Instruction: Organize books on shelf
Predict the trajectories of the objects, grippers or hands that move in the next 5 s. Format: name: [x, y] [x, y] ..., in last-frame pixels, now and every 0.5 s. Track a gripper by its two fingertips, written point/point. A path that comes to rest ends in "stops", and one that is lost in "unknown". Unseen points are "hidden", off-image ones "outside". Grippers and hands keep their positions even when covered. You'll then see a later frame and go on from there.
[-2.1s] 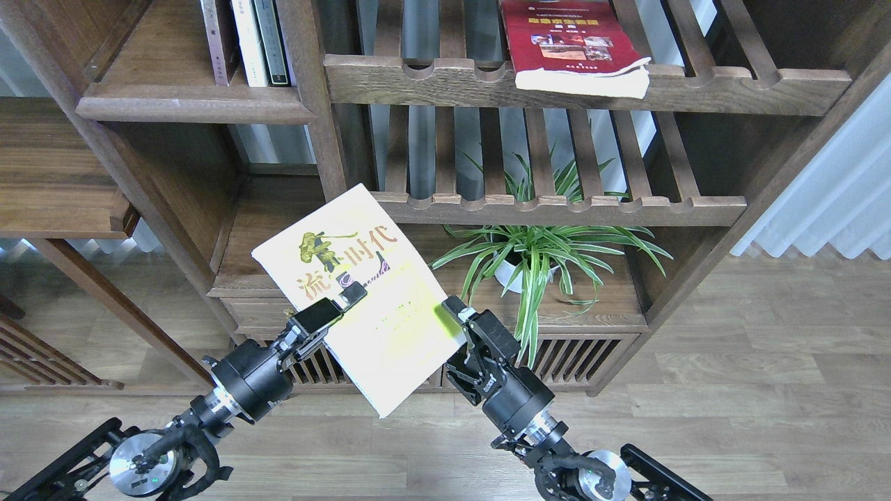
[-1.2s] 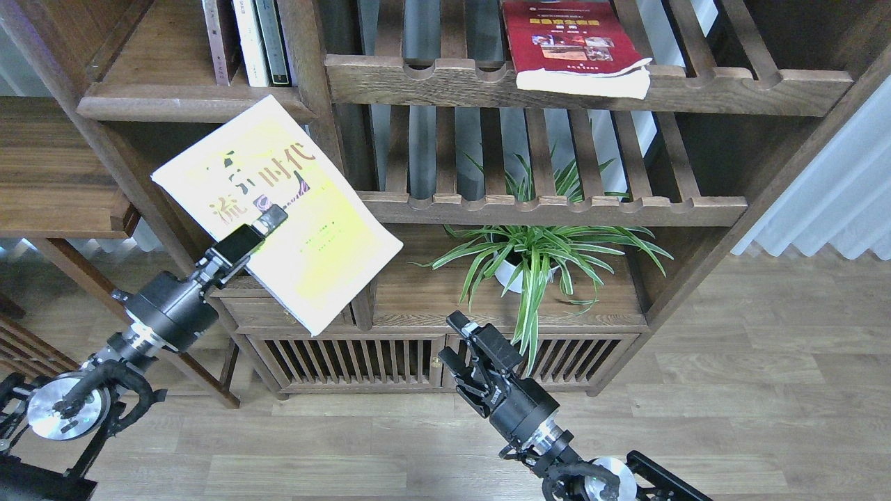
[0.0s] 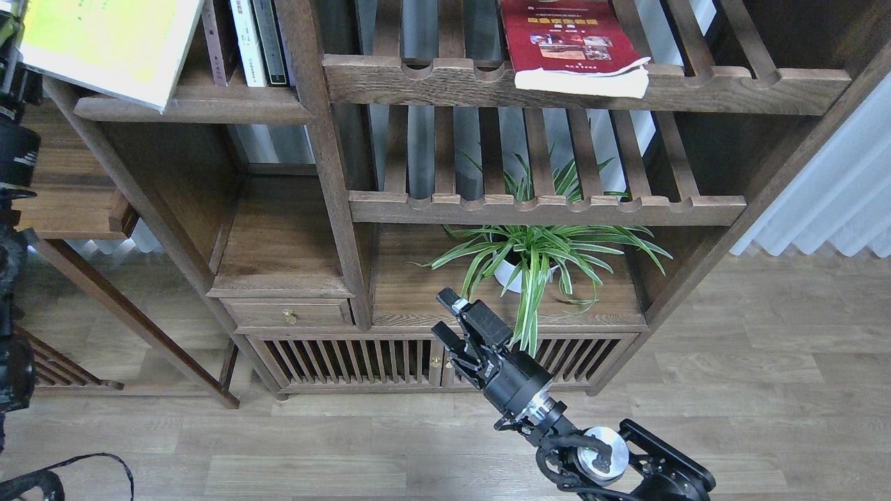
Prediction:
yellow and white book: [109, 31] [66, 16] [38, 8] [60, 7] [99, 10] [126, 11] [128, 10] [136, 10] [172, 15] [199, 19] [200, 18]

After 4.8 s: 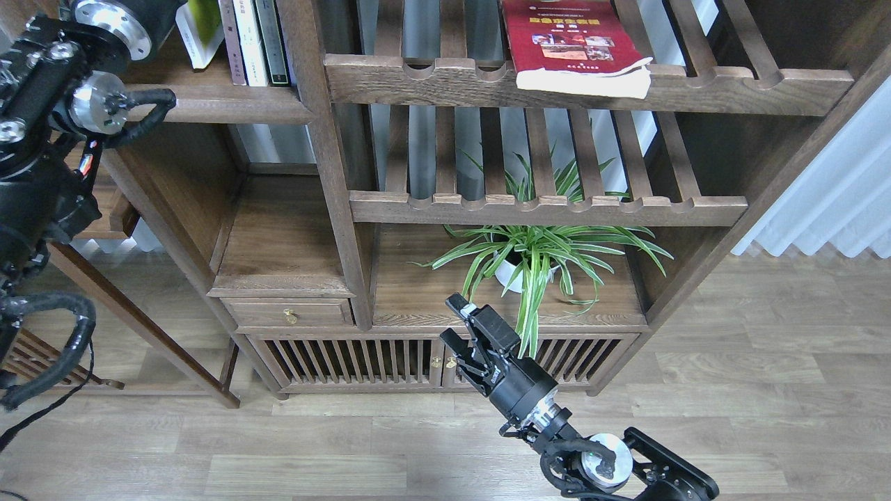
robot's right gripper: [467, 299]/[422, 331] [469, 301]/[424, 332] [471, 303]/[426, 334] [472, 304]/[427, 335] [472, 306]/[427, 337] [474, 309]/[430, 340] [477, 317]/[432, 347] [478, 320]/[433, 350] [481, 305]/[435, 333] [522, 294]/[475, 323] [555, 238]/[504, 261]

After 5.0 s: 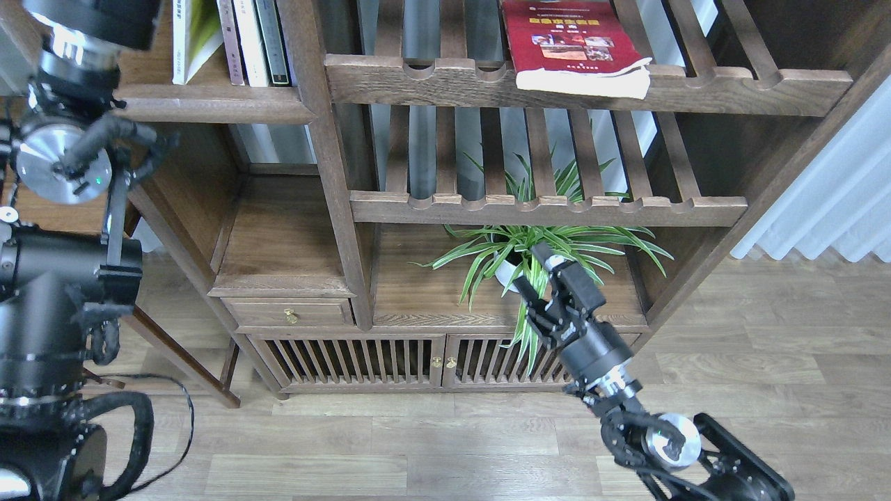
robot's left gripper: outside outside/[301, 27] [290, 105]/[339, 143] [282, 131]/[339, 175] [280, 143]/[339, 188] stops
robot's right gripper: [552, 242]/[501, 266] [620, 173]/[563, 189] [652, 116]/[590, 128] [621, 80]/[557, 97] [616, 75]/[551, 93] [594, 74]/[529, 94] [596, 63]/[531, 84] [585, 62]/[523, 82] [594, 58]/[536, 74] [600, 50]/[556, 60] [593, 53]/[567, 58]

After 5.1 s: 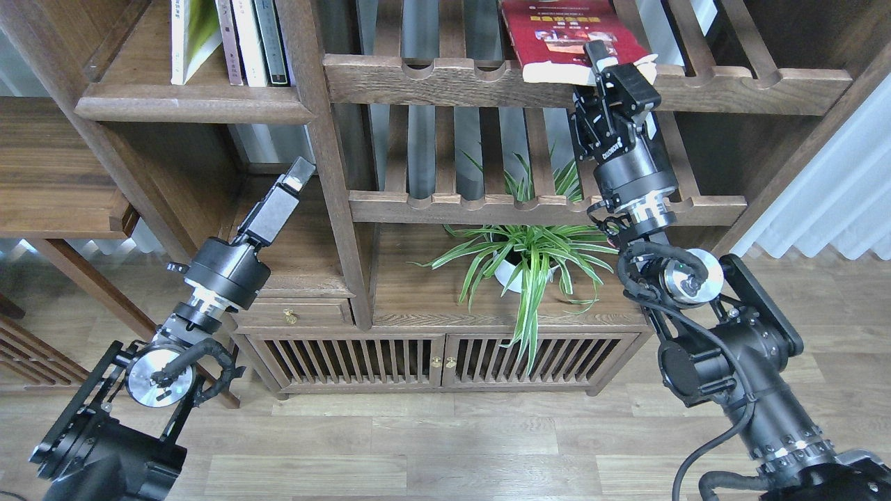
red book: [575, 29] [593, 22] [593, 47] [608, 47] [612, 74] [630, 105] [633, 141] [569, 196] [542, 217] [516, 213] [488, 209]
robot's left gripper: [279, 147]/[336, 191] [273, 151]/[330, 191] [257, 147]/[319, 182] [255, 147]/[319, 180] [256, 143]/[320, 173] [283, 156]/[344, 186] [299, 168]/[358, 197] [319, 187]/[372, 213] [349, 173]/[398, 199] [353, 169]/[397, 199] [310, 175]/[351, 196]
robot's right gripper: [591, 54]/[570, 58] [598, 48]/[595, 49] [602, 76]/[600, 76] [621, 78]/[619, 78] [619, 123]/[617, 123] [638, 155]/[636, 155] [641, 190]/[639, 190] [571, 228]/[569, 229] [546, 242]/[545, 243] [526, 237]/[524, 237] [495, 237]/[493, 238]

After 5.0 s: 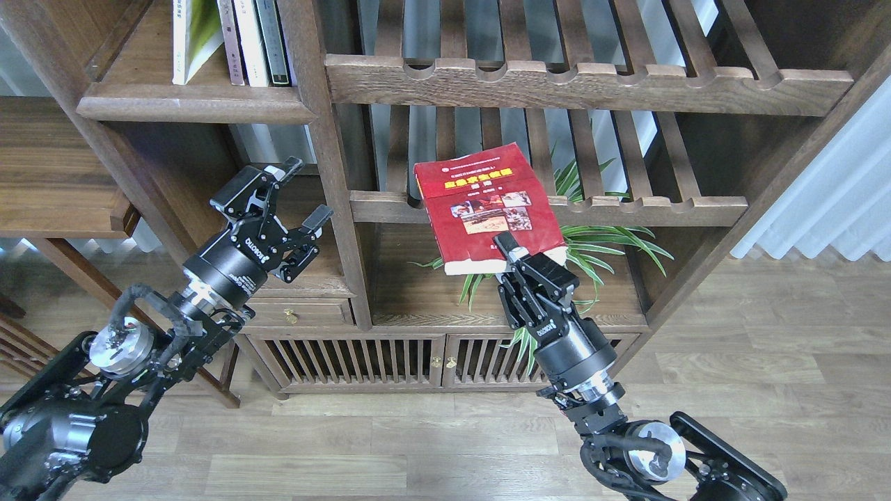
red book: [489, 209] [473, 210] [453, 217] [440, 223] [428, 228] [431, 230] [436, 224] [435, 213] [434, 205] [434, 200] [428, 191]
robot's left gripper: [310, 175]/[351, 196] [332, 187]/[372, 208] [361, 203]/[400, 227] [379, 204]/[417, 229] [394, 202]/[433, 229] [402, 198]/[438, 223] [407, 197]/[431, 213] [410, 183]/[416, 186] [409, 177]/[412, 178] [407, 180]/[411, 182] [399, 175]/[402, 176]
robot's right gripper: [495, 237]/[493, 238] [477, 242]/[475, 243] [461, 246]/[459, 247] [438, 256]/[436, 257] [426, 264]/[424, 266] [434, 262]/[432, 263] [438, 258]/[436, 260] [436, 257]/[434, 258] [448, 248]/[446, 249] [475, 235]/[454, 247] [493, 242]/[454, 264]

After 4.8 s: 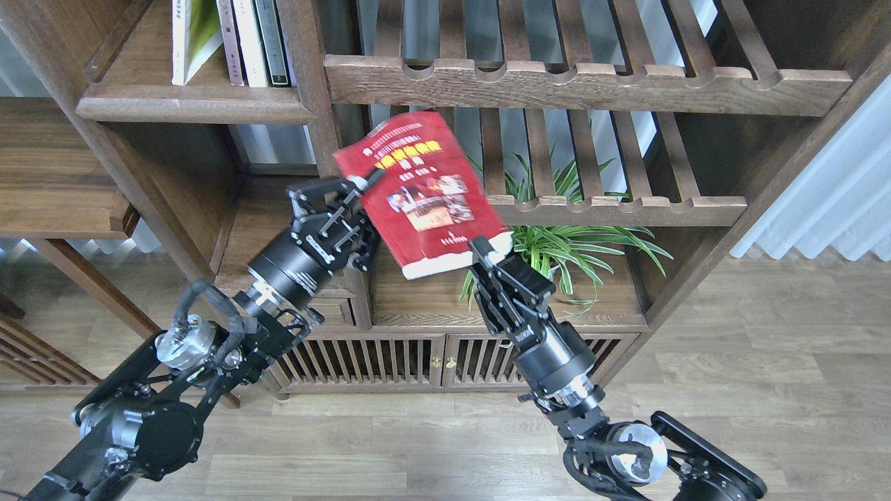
red book: [423, 193] [432, 189] [444, 175] [455, 155] [455, 130] [447, 102] [399, 42] [318, 9] [198, 4] [93, 2] hidden
robot's left gripper: [399, 174]/[403, 175] [402, 177]/[405, 178] [413, 161]/[416, 163] [419, 138]/[421, 141] [422, 131]/[425, 135] [417, 78]/[420, 82] outside outside outside outside outside
robot's right gripper: [482, 242]/[452, 259] [525, 246]/[481, 267] [601, 257]/[554, 269] [603, 263]/[557, 275] [606, 273]/[561, 283] [608, 279]/[563, 290] [611, 290]/[567, 300] [609, 292]/[565, 301] [608, 296]/[565, 305] [589, 294]/[545, 303] [563, 305]/[520, 317]

